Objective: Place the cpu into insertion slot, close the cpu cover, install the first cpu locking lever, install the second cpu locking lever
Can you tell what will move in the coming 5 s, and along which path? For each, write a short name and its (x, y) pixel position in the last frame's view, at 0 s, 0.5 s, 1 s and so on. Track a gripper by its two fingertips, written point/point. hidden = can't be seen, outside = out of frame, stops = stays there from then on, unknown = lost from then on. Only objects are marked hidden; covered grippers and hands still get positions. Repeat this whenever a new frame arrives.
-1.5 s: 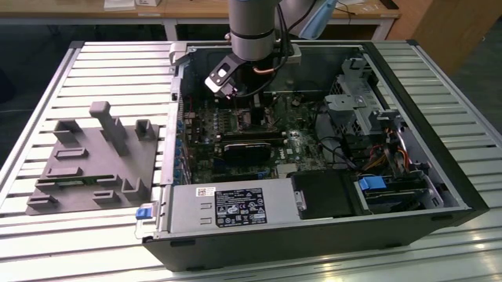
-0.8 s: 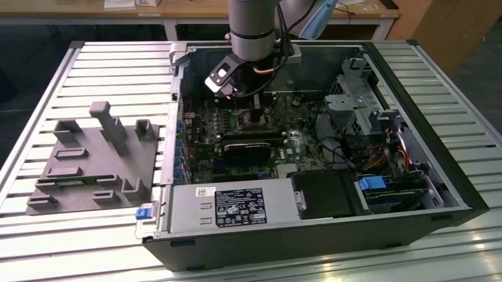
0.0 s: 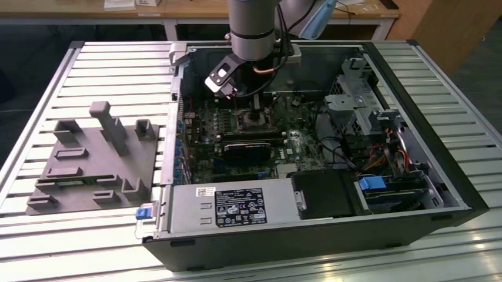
gripper: (256, 118)/(256, 118) (256, 118)/(256, 118) (256, 117)/(256, 117) (256, 114)/(256, 114) (257, 111)/(257, 111) (257, 108)/(257, 108) (257, 106)/(257, 106) (257, 106)/(257, 106) (257, 106)/(257, 106) (257, 105)/(257, 105) (258, 101)/(258, 101)

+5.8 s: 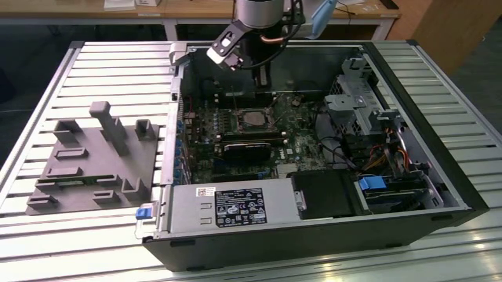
gripper: (260, 98)/(260, 98) (268, 98)/(268, 98) (275, 98)/(275, 98) (283, 98)/(283, 97) (290, 97)/(290, 97) (295, 97)/(295, 97) (298, 97)/(297, 97) (297, 100)/(297, 100) (296, 102)/(296, 102) (296, 102)/(296, 102) (292, 103)/(292, 103)

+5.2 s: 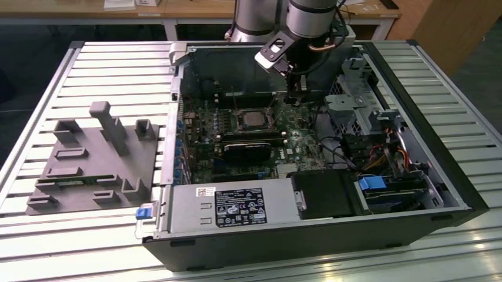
metal CPU socket cover: (274, 111) (271, 110) (267, 110) (263, 110) (254, 119) stops
gripper: (291, 103)/(291, 103) (290, 103)/(290, 103) (283, 103)/(283, 103) (279, 104)/(279, 103) (278, 104)/(278, 104) (276, 104)/(276, 104) (272, 104)/(272, 104) (270, 106)/(270, 106) (266, 108)/(266, 108) (262, 109)/(262, 109) (259, 111)/(259, 111)

